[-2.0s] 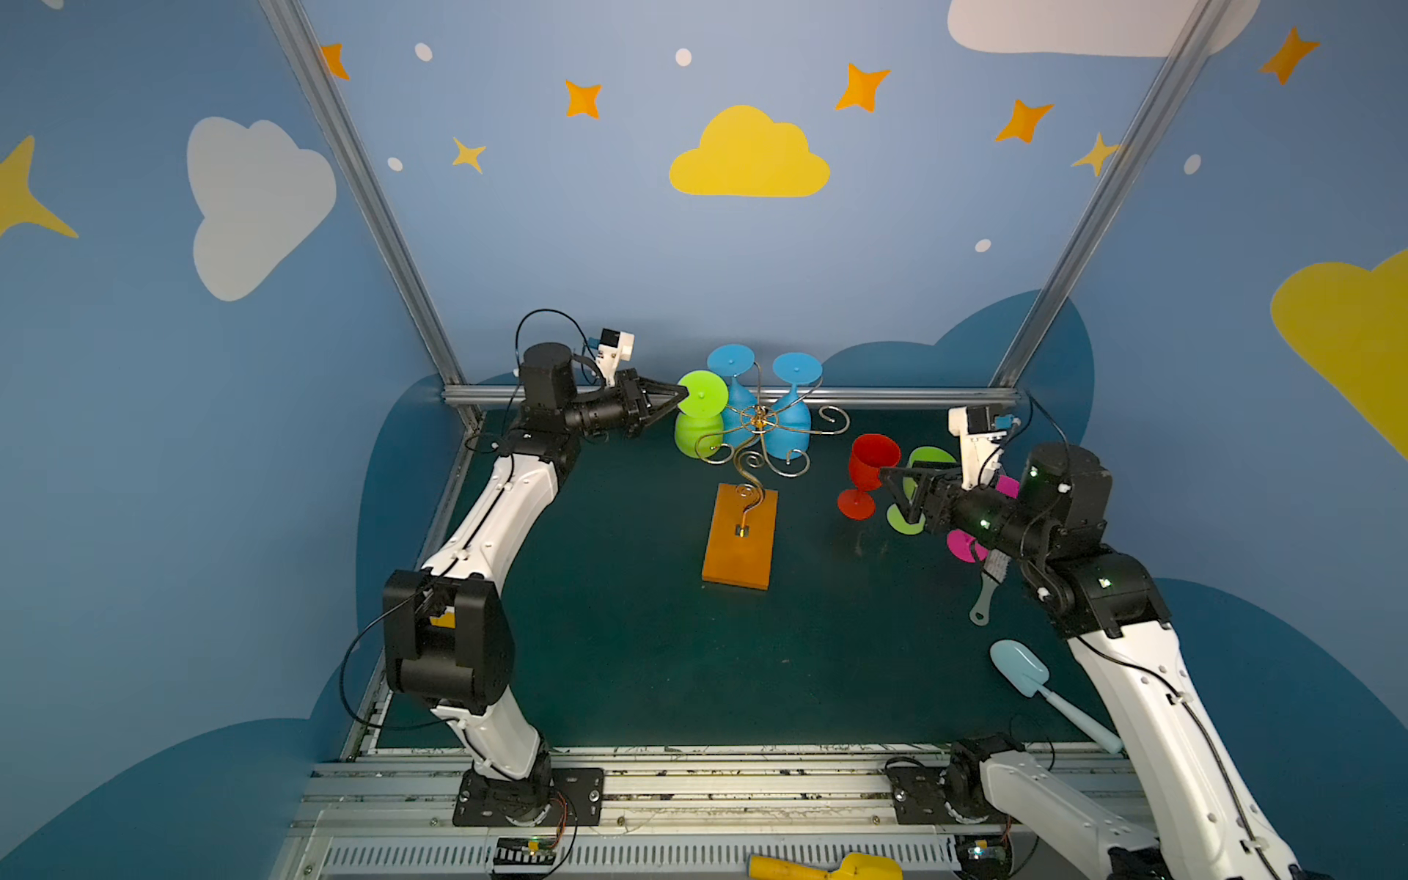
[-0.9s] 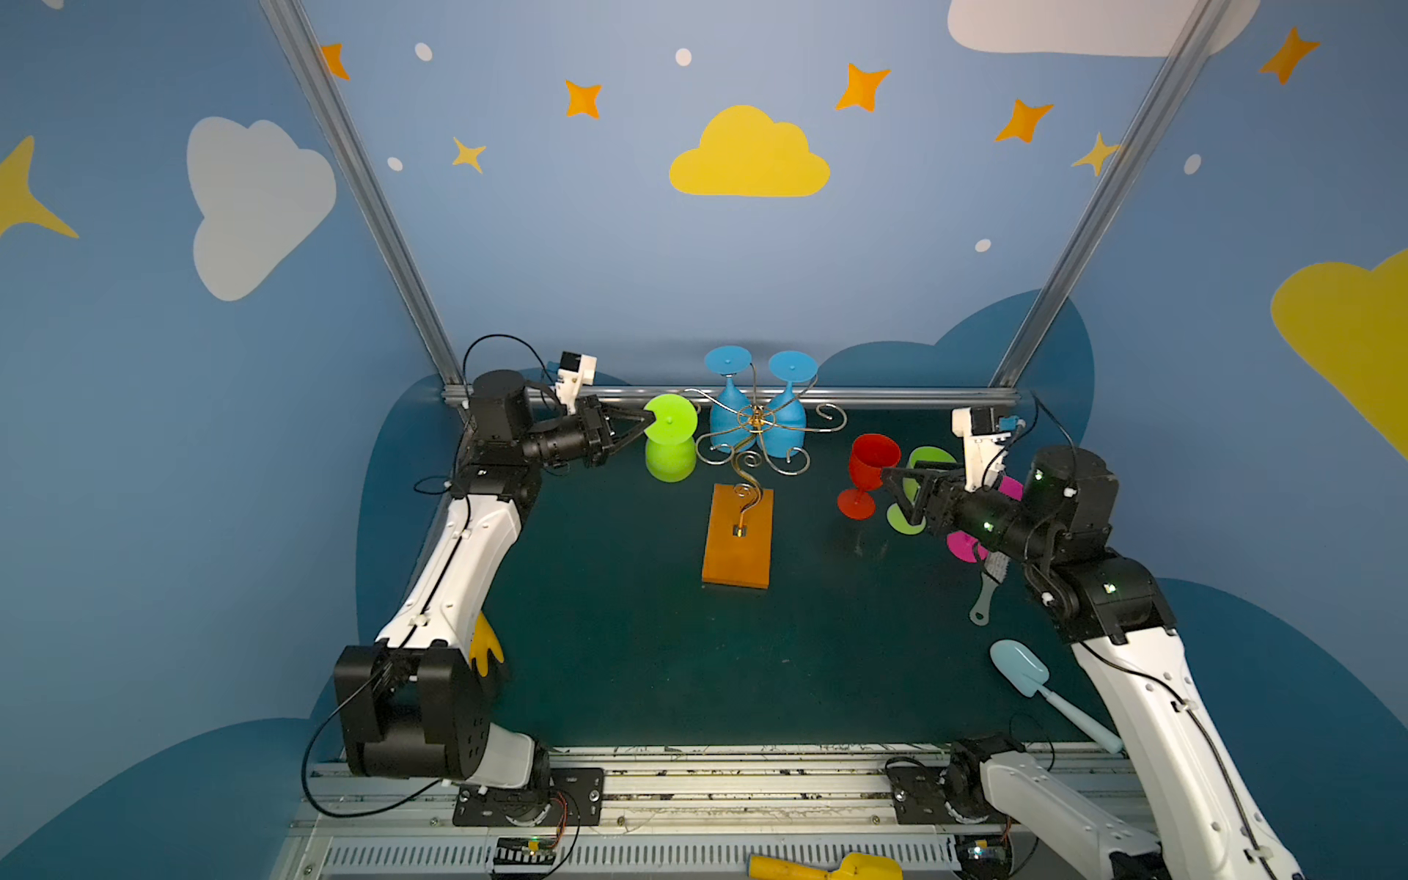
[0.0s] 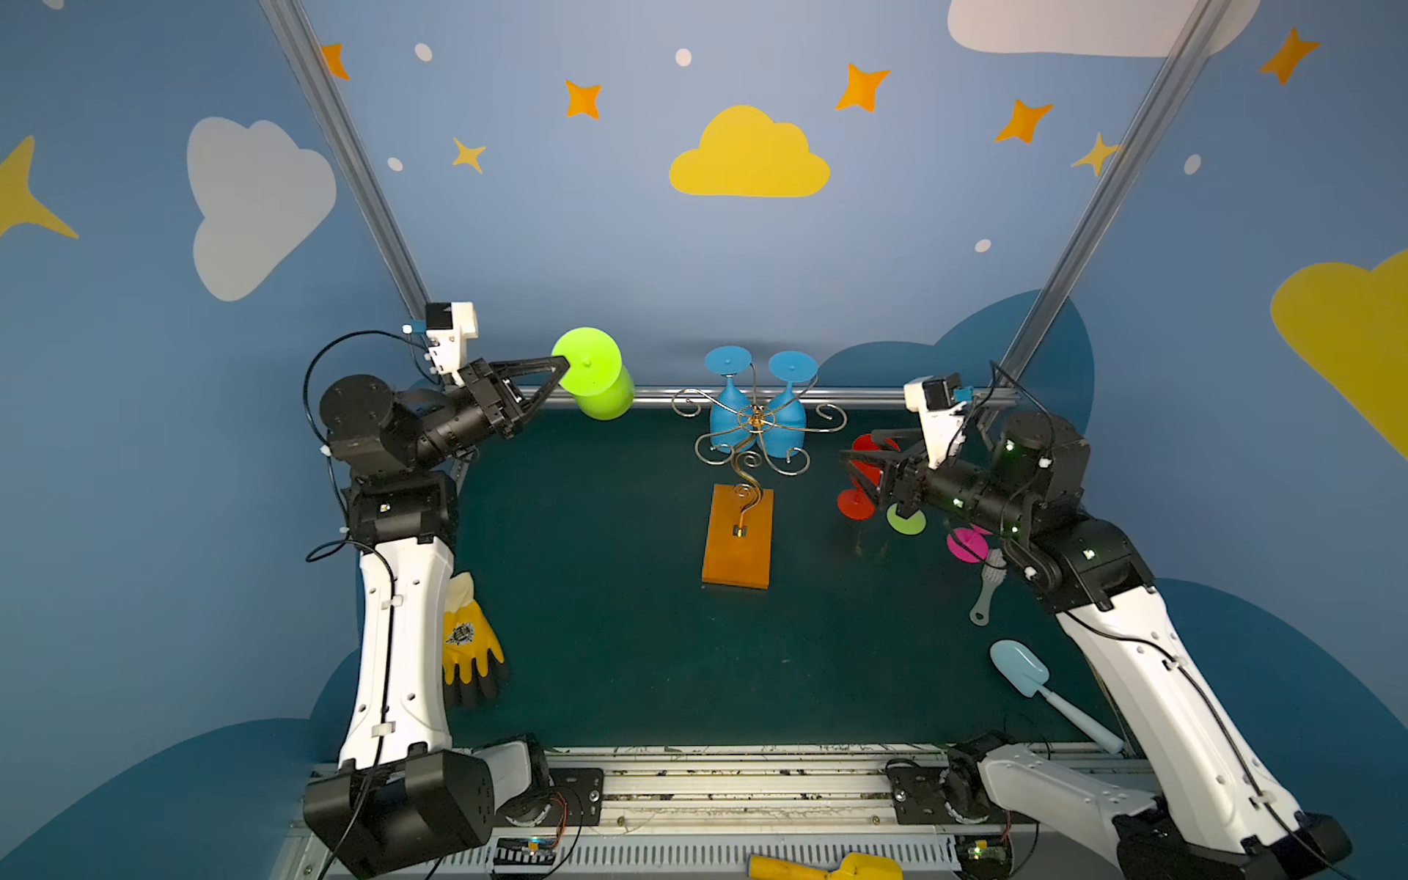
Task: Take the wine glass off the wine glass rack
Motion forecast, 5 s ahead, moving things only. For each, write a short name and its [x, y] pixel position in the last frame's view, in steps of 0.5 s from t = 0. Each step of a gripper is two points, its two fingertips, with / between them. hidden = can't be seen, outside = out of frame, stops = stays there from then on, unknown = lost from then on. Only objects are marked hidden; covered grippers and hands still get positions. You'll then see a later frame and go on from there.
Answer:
lime green wine glass: [594, 374] [656, 376] [714, 385] [737, 389] [735, 385] [735, 385] [776, 406] [798, 425] [790, 439] [781, 447] [780, 435]
left gripper: [568, 359]/[568, 365] [627, 357]/[627, 364] [681, 361]/[681, 368] [704, 363]/[704, 370] [704, 356]/[704, 363] [704, 350]/[704, 363] [703, 355]/[716, 382] [713, 362]/[733, 400] [739, 370]/[752, 409] [750, 383]/[752, 398] [726, 382]/[732, 391]
right gripper: [845, 453]/[876, 438] [795, 451]/[827, 414] [752, 448]/[784, 393] [719, 429]/[763, 385] [717, 427]/[763, 385] [717, 429]/[763, 387] [759, 447]/[798, 415] [781, 463]/[816, 437] [774, 477]/[807, 450] [761, 484]/[796, 458] [793, 474]/[827, 444]

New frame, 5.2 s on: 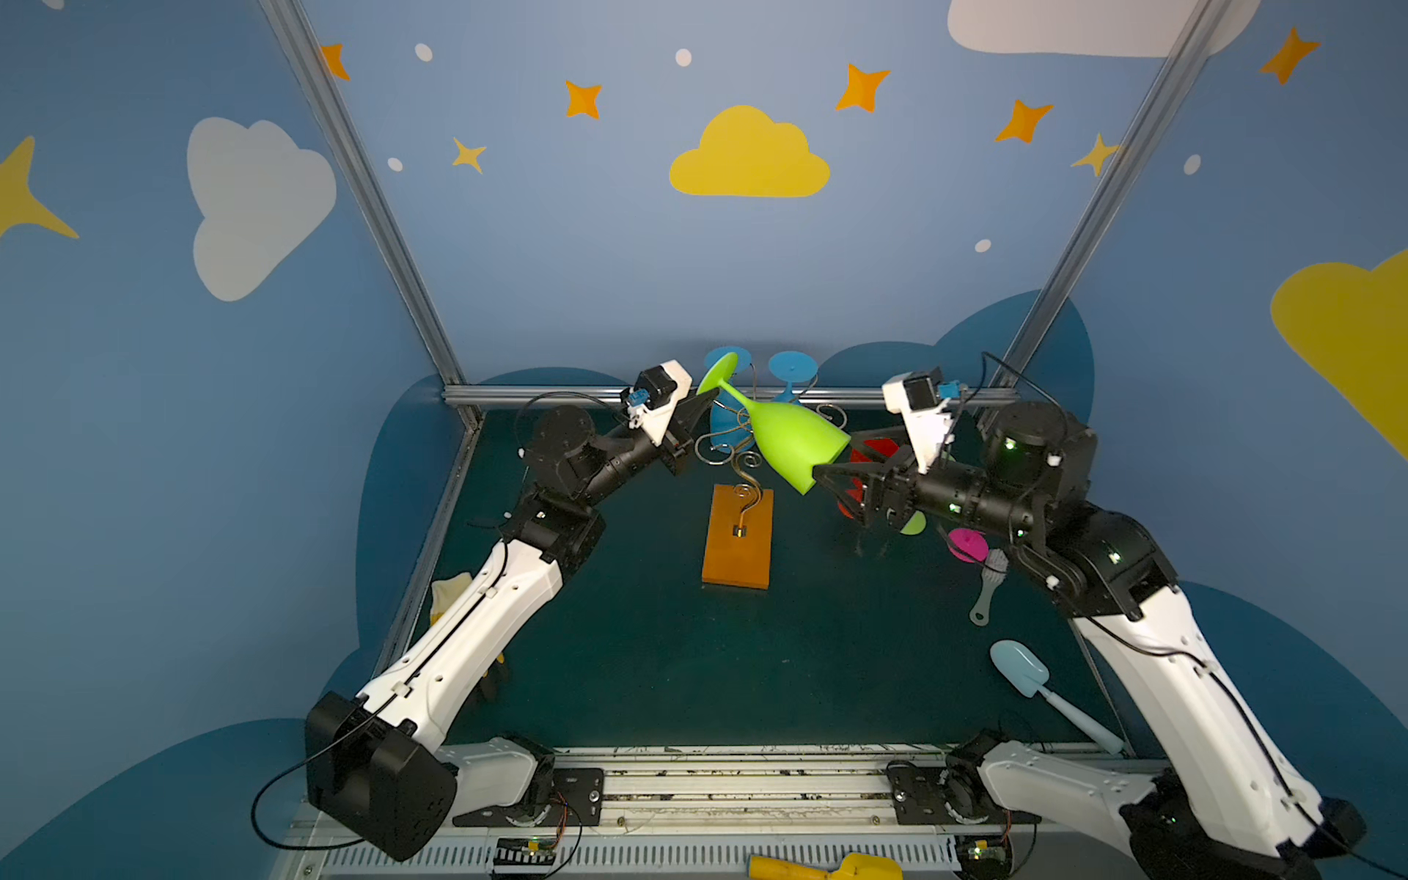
lime green wine glass: [781, 429] [763, 407] [759, 403] [755, 399] [755, 400] [751, 407] [749, 408] [747, 408] stops
left gripper: [713, 385]/[719, 392] [695, 376]/[702, 381] [691, 374]/[698, 379] [687, 372]/[694, 377] [686, 375]/[693, 380] [686, 376]/[693, 382] [683, 375]/[689, 381] [680, 373]/[685, 378] stops
right gripper: [814, 471]/[847, 436] [836, 451]/[871, 431] [822, 437]/[851, 423] [808, 423]/[831, 415] [798, 420]/[811, 407] [807, 413]/[818, 398] [808, 417]/[821, 403] [806, 425]/[822, 412] [807, 431]/[825, 419] [813, 437]/[829, 421] [818, 442]/[834, 424]

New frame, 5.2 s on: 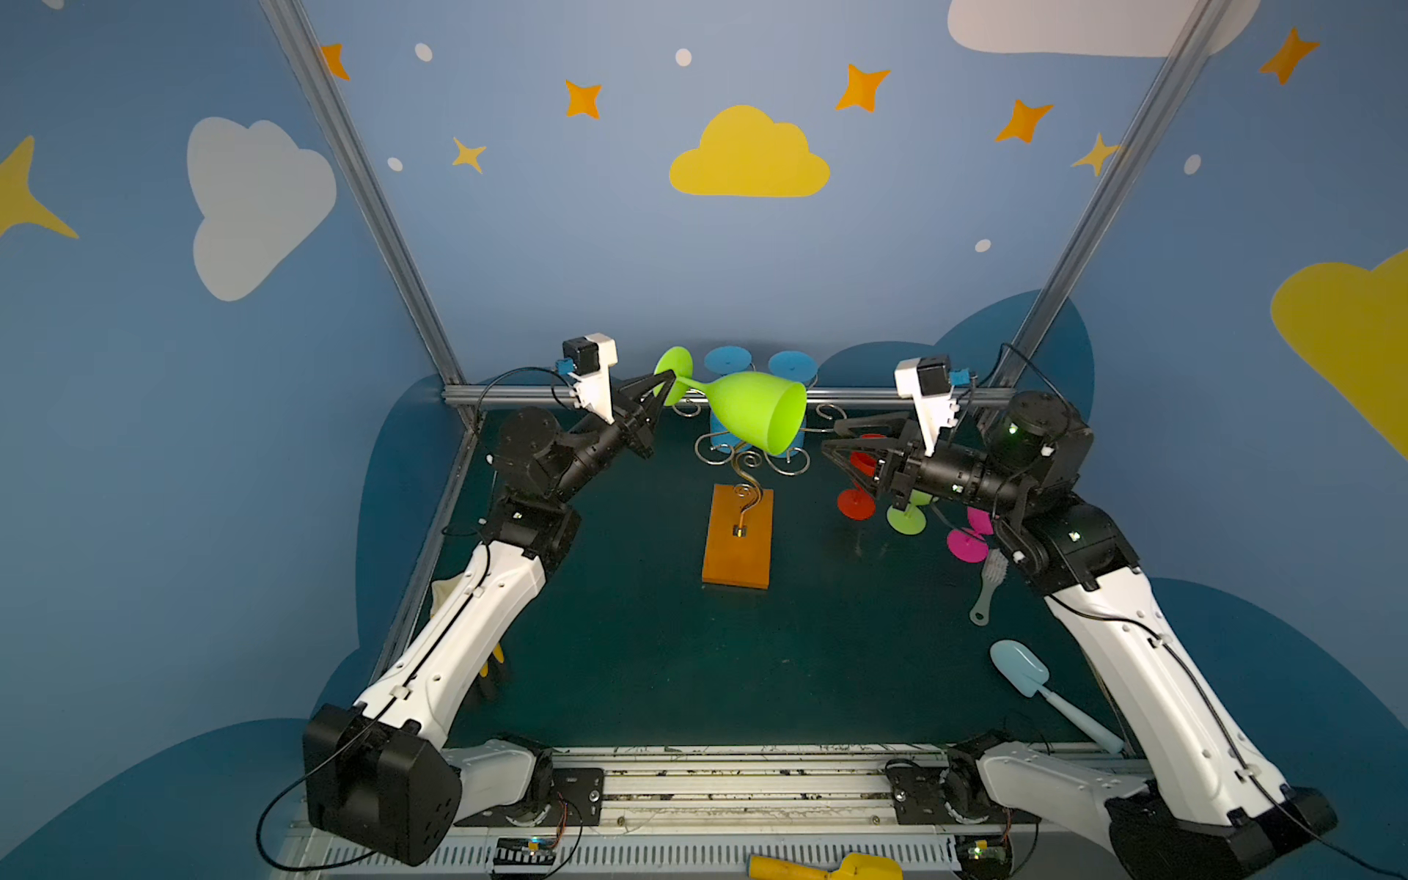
lime green wine glass: [737, 403] [737, 403] [735, 398] [794, 374] [957, 433] [908, 532] [867, 530] [851, 519] stops
left gripper: [671, 370]/[675, 374] [671, 370]/[675, 374] [669, 370]/[673, 374] [638, 361]/[680, 374] [581, 383]/[627, 385] [563, 414]/[612, 416] [555, 412]/[603, 416] [548, 411]/[596, 414] stops
right gripper: [821, 444]/[836, 425] [801, 420]/[805, 403] [790, 400]/[792, 394] [847, 385]/[849, 378] [1012, 451]/[1016, 444] [941, 524]/[944, 515] [890, 513]/[892, 504] [867, 493]/[871, 486] [865, 489]/[871, 482] [863, 452]/[865, 440] [854, 412]/[853, 398]

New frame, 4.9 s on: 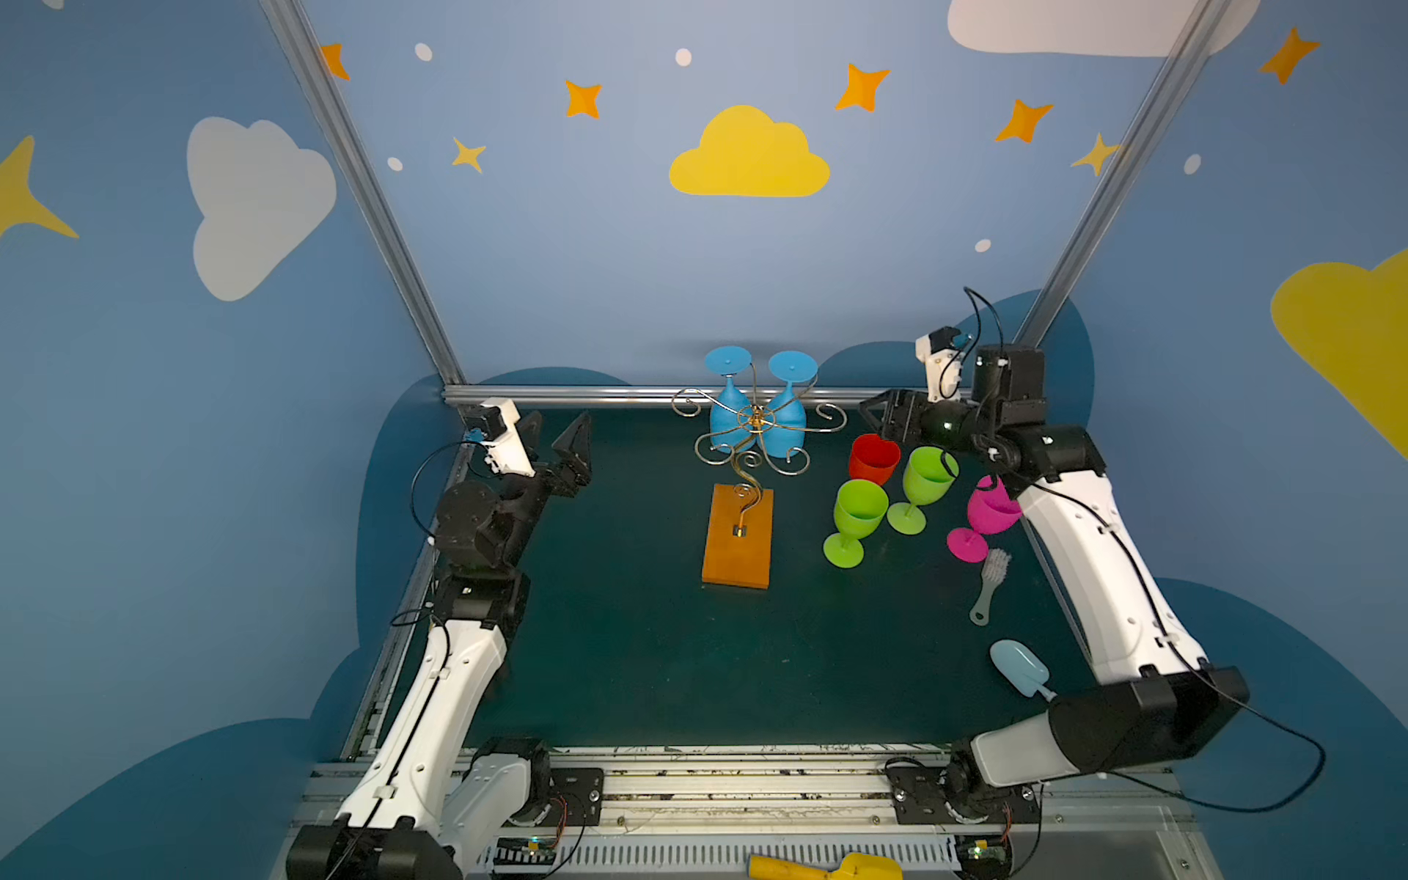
blue wine glass: [790, 407] [790, 407] [790, 407] [798, 398] [811, 384] [812, 385] [810, 387] [801, 389] [788, 393] [775, 392] [774, 375]
right gripper: [862, 420]/[860, 405] [823, 381]/[822, 372] [797, 365]/[797, 359] [796, 362]/[796, 355] [806, 356]/[806, 350] [810, 356]/[810, 350] [815, 356]/[815, 350] [808, 358]/[808, 352] [794, 361]/[794, 356] [781, 360]/[781, 356] [781, 345]/[781, 340]

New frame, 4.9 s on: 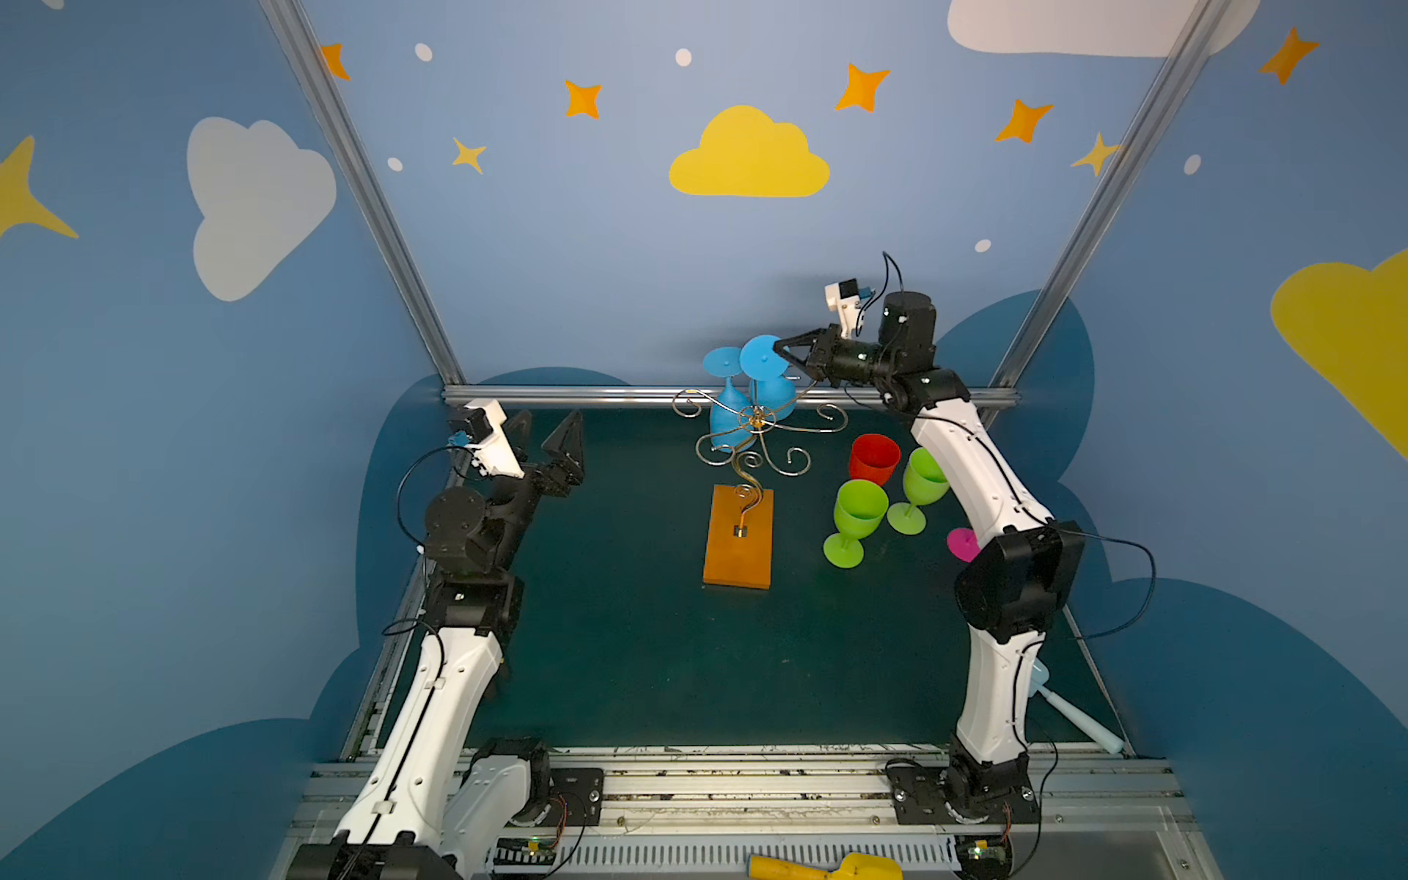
blue wine glass: [768, 378] [801, 363] [847, 338] [853, 350] [821, 375] [794, 385] [778, 386] [739, 374] [750, 379] stops
left gripper: [530, 411]/[581, 411] [530, 411]/[581, 411] [558, 395]/[602, 405] [673, 382]/[696, 408] [752, 388]/[763, 409] [771, 397]/[776, 409] [772, 400]/[774, 407] [730, 367]/[730, 374] [733, 370]/[733, 377] stops
right gripper: [774, 348]/[774, 343] [807, 333]/[807, 329] [855, 316]/[855, 312] [863, 335]/[863, 329] [827, 369]/[827, 363] [795, 386]/[795, 380] [788, 396]/[790, 385] [821, 427]/[860, 381] [788, 435]/[829, 371] [763, 430]/[798, 366] [744, 425]/[777, 362]

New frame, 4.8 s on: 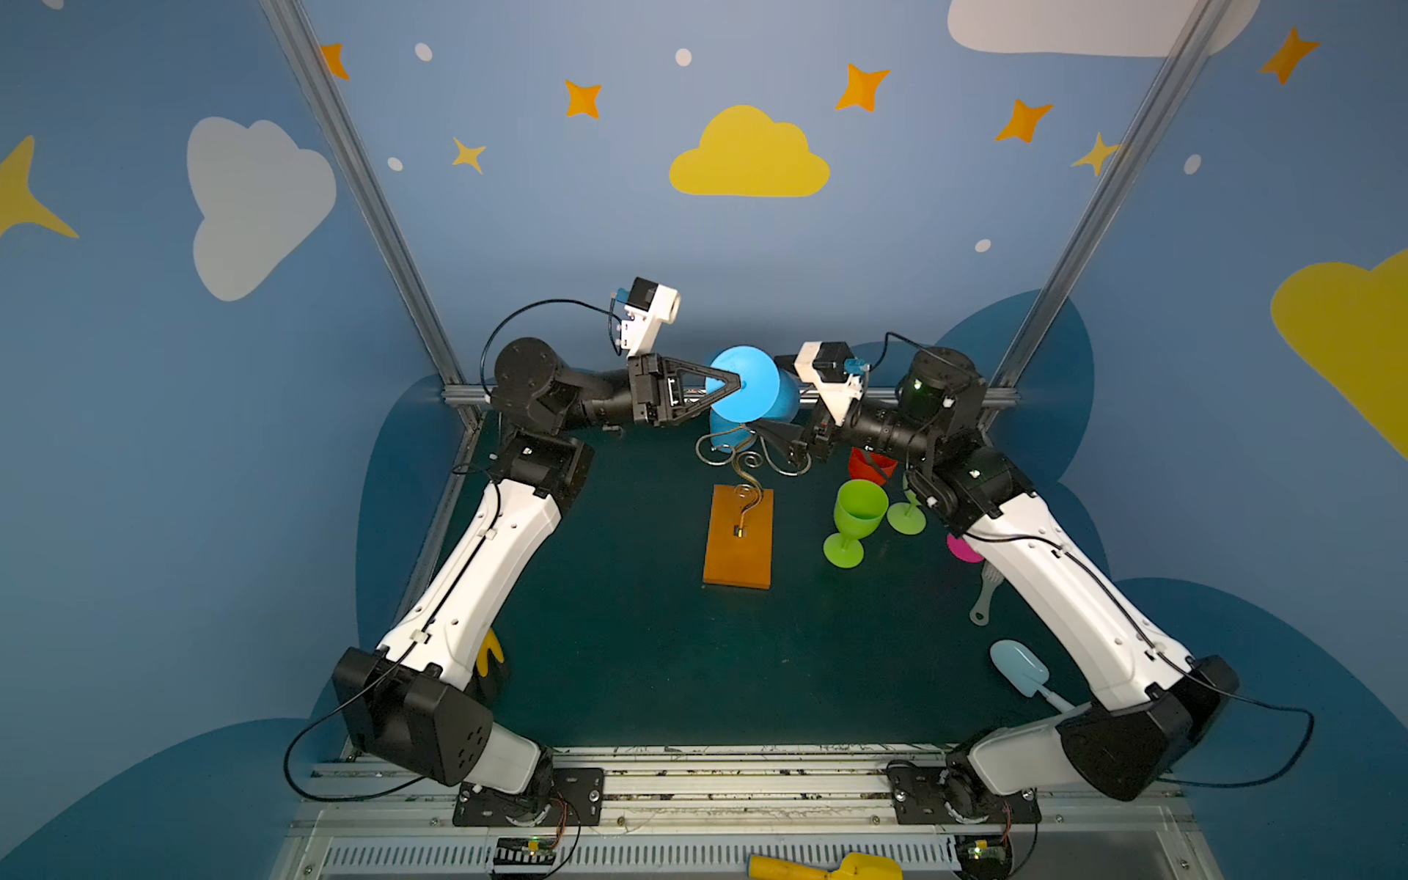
blue wine glass: [752, 387] [750, 385] [747, 383] [746, 383] [757, 394] [767, 413] [775, 432] [765, 447] [763, 453] [757, 458] [741, 443]
left gripper: [739, 378]/[739, 385] [737, 374]/[737, 381] [734, 370]/[734, 377] [731, 362]/[731, 370] [716, 360]/[716, 369] [711, 366]/[721, 388] [711, 373]/[734, 411] [725, 385]/[738, 411] [725, 393]/[730, 401] [704, 397]/[710, 403] [675, 391]/[682, 397]
right gripper: [748, 427]/[779, 363] [737, 422]/[774, 361] [730, 419]/[772, 364] [728, 421]/[772, 373] [741, 439]/[785, 398] [752, 455]/[794, 422] [760, 468]/[800, 442] [743, 482]/[787, 458] [742, 484]/[785, 455] [767, 476]/[805, 442] [818, 451]/[846, 425]

